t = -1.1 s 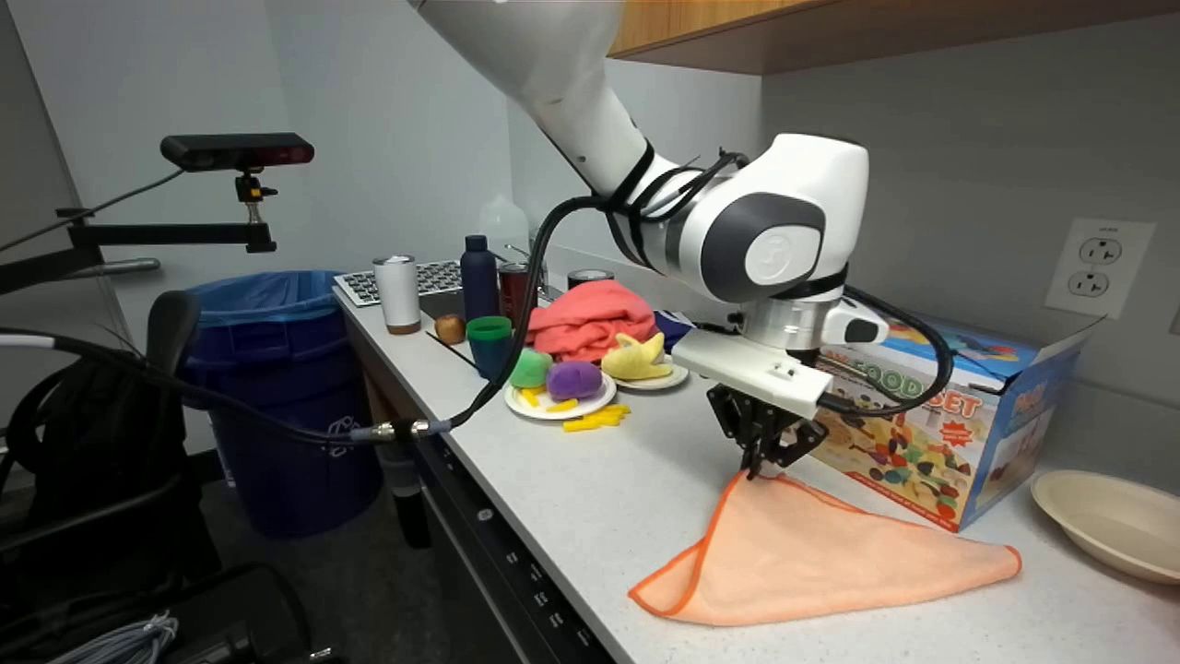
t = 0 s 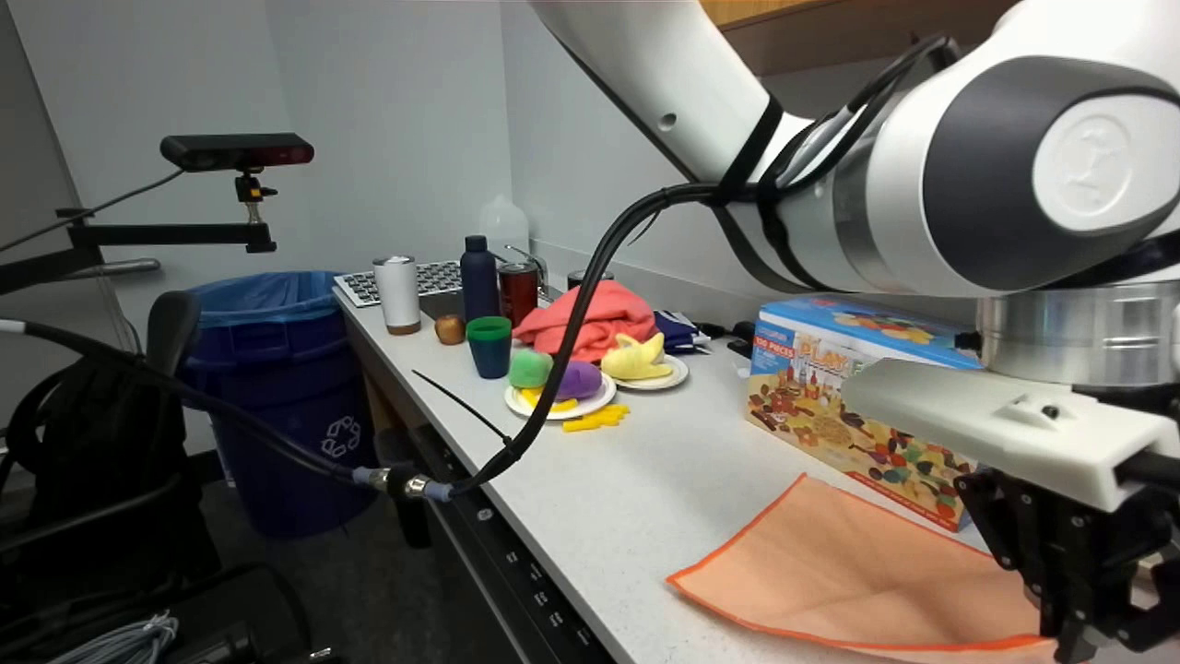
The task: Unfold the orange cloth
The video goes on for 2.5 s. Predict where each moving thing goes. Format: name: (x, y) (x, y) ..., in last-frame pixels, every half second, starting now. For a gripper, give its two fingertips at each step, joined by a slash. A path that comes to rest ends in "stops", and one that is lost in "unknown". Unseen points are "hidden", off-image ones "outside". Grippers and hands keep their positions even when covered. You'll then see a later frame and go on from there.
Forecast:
gripper: (1081, 660)/(1070, 654) outside outside/(994, 616) outside/(1025, 463) (1150, 421)/(1003, 361) (1145, 426)/(1000, 365)

